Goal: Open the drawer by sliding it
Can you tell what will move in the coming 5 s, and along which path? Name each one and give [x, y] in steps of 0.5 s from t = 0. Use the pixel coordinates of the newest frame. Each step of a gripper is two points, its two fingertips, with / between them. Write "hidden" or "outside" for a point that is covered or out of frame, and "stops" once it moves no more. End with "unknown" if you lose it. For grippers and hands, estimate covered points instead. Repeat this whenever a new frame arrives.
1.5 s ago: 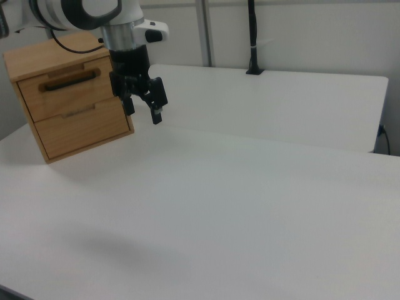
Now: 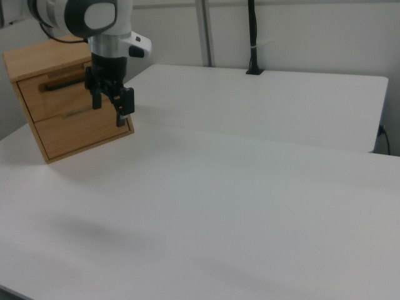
wooden drawer with black handle: [68, 88] [68, 88] [68, 88] [68, 88] [68, 88] [68, 88] [72, 94] [77, 101] [84, 111] stops
gripper: [121, 126]/[99, 110] [112, 110]/[100, 88] [92, 102]/[82, 81] [75, 103]/[66, 83] [75, 95]/[68, 79] [72, 86]/[71, 82] [76, 90]/[74, 87] [85, 102]/[84, 99] [95, 114]/[93, 111] [98, 125]/[92, 113] [124, 128]/[107, 112]

